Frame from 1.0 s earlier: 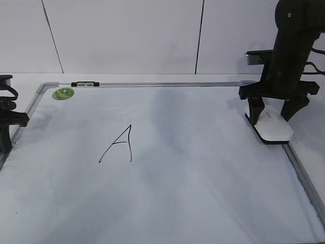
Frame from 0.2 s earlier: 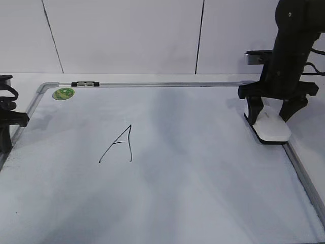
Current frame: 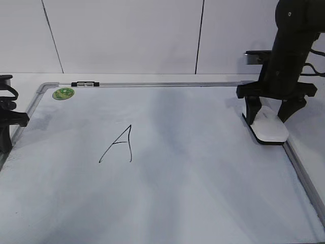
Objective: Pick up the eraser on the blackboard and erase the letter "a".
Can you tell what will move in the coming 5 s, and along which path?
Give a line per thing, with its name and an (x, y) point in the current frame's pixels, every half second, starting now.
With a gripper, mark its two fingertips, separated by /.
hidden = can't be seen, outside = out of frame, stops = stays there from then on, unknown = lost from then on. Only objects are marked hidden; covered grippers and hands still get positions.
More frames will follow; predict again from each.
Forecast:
left gripper: (7, 152)/(0, 152) (7, 152)/(0, 152) (8, 152)/(0, 152) (10, 153)/(1, 153) (10, 137)/(0, 137) outside outside outside outside outside outside
right gripper: (250, 125)/(283, 123) (249, 125)/(282, 123) (250, 120)/(283, 119) (256, 98)/(290, 98) (257, 92)/(291, 92) (277, 50)/(316, 53) outside outside outside outside outside

